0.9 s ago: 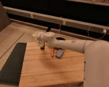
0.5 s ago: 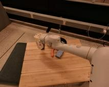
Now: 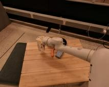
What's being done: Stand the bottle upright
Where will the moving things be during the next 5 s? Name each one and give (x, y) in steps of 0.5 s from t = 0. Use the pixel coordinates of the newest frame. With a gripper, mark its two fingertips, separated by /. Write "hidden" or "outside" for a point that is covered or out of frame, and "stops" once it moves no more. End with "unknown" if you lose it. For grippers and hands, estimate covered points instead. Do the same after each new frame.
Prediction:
small dark bottle: (43, 46) (43, 47) (43, 47) (43, 47) (43, 47) (43, 47) (43, 47) (43, 47) (43, 47) (43, 48) (43, 49)
robot's right gripper: (36, 39)/(37, 38) (36, 42)/(37, 41) (37, 41)/(37, 40) (37, 41)/(37, 40) (37, 41)/(37, 40) (37, 41)/(37, 40) (37, 41)/(37, 40) (37, 42)/(37, 41) (37, 41)/(37, 40) (38, 42)/(38, 41) (37, 44)/(38, 42)

